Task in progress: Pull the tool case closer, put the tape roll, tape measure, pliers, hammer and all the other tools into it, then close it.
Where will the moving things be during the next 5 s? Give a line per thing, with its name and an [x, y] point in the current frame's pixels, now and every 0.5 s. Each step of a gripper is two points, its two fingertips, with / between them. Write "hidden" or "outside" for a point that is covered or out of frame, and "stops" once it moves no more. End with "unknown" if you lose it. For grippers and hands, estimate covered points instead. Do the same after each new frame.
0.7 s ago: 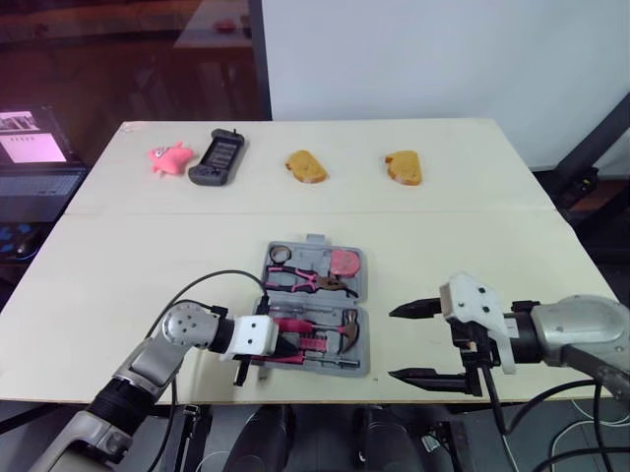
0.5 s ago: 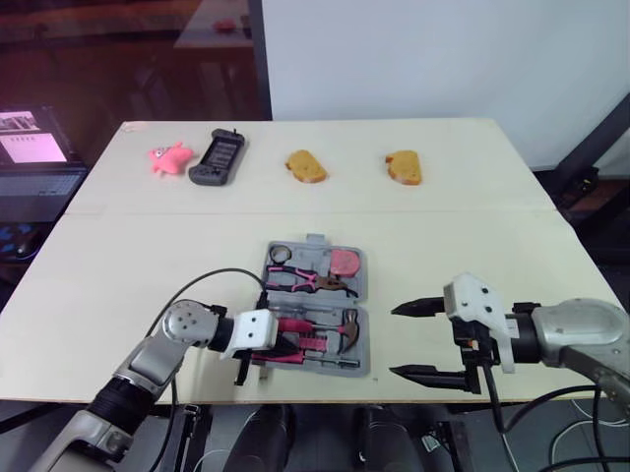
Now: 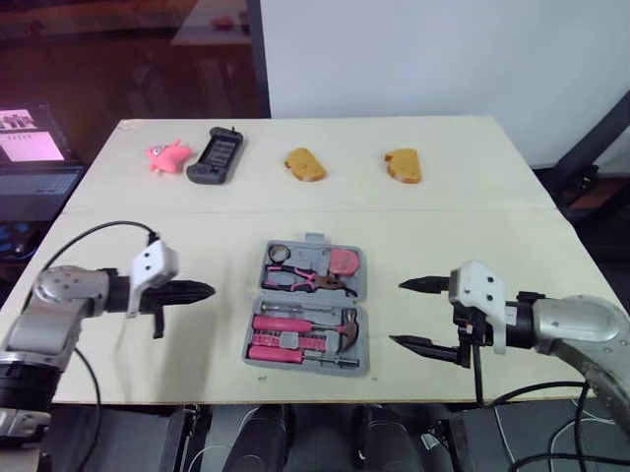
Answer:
gray tool case: [310, 309] [307, 308] [305, 308] [307, 310] [310, 316] [311, 321] [312, 326] [313, 329] [313, 329] [309, 331] [305, 333]
left gripper: [216, 290]/[215, 293] [233, 294]/[232, 297] [250, 295]/[249, 298] [261, 298]/[260, 301] [259, 306]/[258, 309] [253, 309]/[252, 312] [247, 312]/[246, 315] [265, 333]/[264, 336] [295, 366]/[294, 370] [297, 374]/[296, 378] [277, 374]/[276, 378]
right gripper: [399, 285]/[389, 336] [384, 296]/[380, 317] [366, 303]/[367, 306] [352, 302]/[353, 305] [356, 303]/[356, 306] [371, 304]/[370, 309] [385, 306]/[384, 313] [386, 295]/[379, 313] [373, 280]/[357, 297] [347, 268]/[335, 274] [333, 262]/[327, 267]

